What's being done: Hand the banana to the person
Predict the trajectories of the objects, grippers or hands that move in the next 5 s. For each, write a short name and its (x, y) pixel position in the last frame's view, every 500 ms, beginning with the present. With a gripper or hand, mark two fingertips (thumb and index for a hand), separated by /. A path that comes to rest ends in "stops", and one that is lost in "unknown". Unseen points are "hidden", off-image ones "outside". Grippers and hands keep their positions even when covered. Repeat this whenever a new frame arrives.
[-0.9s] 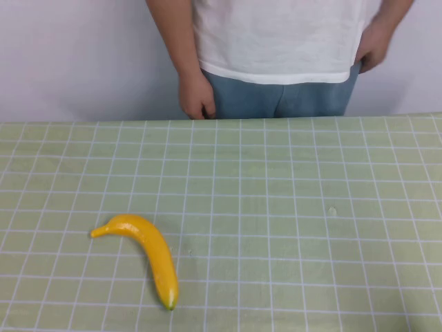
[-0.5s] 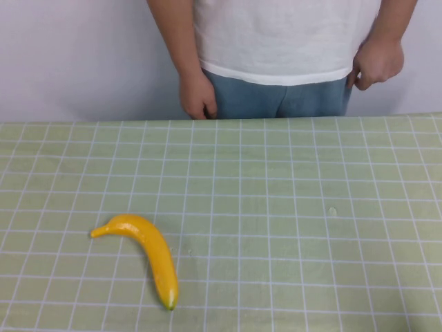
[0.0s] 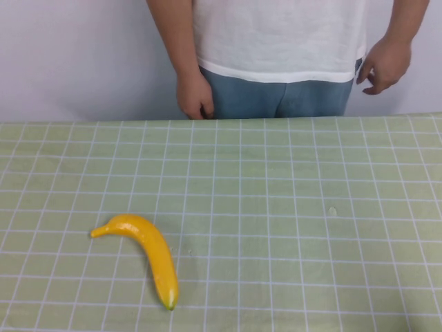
yellow banana: (147, 249) (147, 249) (147, 249) (147, 249) (147, 249) (147, 249) (147, 249) (140, 212) (127, 149) (156, 134) (196, 131)
human hand on the left: (210, 116)/(202, 121) (208, 117)/(200, 121) (207, 117)/(198, 121) (205, 117)/(198, 121) (204, 116)/(198, 121) (207, 116)/(202, 120) (207, 114)/(208, 119) (197, 130)/(215, 147) (180, 159)/(224, 195) (179, 152)/(220, 189) (183, 135)/(213, 169)
human hand on the right: (358, 82)/(363, 91) (355, 81)/(358, 91) (352, 80)/(352, 91) (346, 83)/(348, 93) (341, 86)/(346, 96) (344, 86)/(348, 96) (344, 85)/(348, 95) (347, 84)/(350, 94) (351, 83)/(355, 94) (353, 82)/(357, 92) (353, 81)/(358, 91)
robot's left gripper: outside outside outside outside (74, 187)/(74, 187) (127, 241)/(128, 241) (139, 273)/(180, 263) (158, 273)/(176, 272) (125, 196)/(142, 208) (150, 120)/(158, 142) (192, 143)/(196, 163)

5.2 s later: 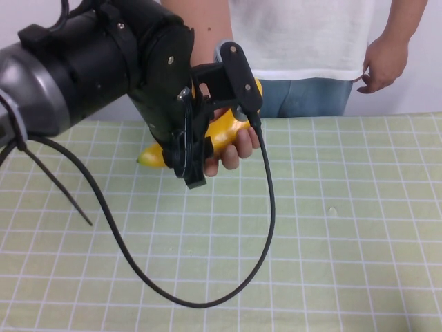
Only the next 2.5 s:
human hand on the left: (185, 128)/(210, 160) (169, 139)/(209, 167) (209, 136)/(214, 139) (211, 134)/(218, 136) stops
robot's left gripper: (190, 140)/(195, 161) (182, 103)/(206, 146) (139, 147)/(140, 148) (91, 286)/(91, 286) (75, 308)/(75, 308) (44, 272)/(44, 272)

